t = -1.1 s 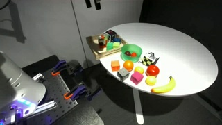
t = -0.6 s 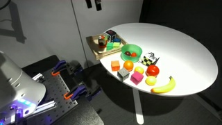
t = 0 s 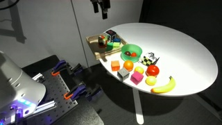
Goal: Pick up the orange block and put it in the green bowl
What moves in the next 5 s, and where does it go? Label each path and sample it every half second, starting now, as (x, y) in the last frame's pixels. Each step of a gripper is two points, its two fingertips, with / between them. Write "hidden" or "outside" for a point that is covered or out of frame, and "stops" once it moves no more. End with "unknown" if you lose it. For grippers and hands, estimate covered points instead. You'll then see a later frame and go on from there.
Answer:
orange block: (116, 66) (116, 66) (116, 66) (116, 66) (116, 66) (116, 66) (116, 66) (116, 66) (116, 66) (116, 66) (119, 60)
gripper: (104, 19)/(97, 13) (109, 29)/(103, 22) (111, 38)/(104, 31) (111, 39)/(104, 31) (115, 55)/(109, 47) (114, 68)/(111, 59) (116, 67)/(113, 59) (117, 66)/(114, 58) (116, 68)/(113, 60) (117, 68)/(115, 63) (120, 61)/(118, 56)

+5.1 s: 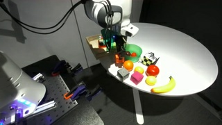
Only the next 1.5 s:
orange block: (120, 59) (128, 50) (135, 47) (136, 51)
gripper: (120, 59)/(119, 55) (129, 51)/(127, 46) (136, 47)/(134, 43) (138, 49)/(135, 41)

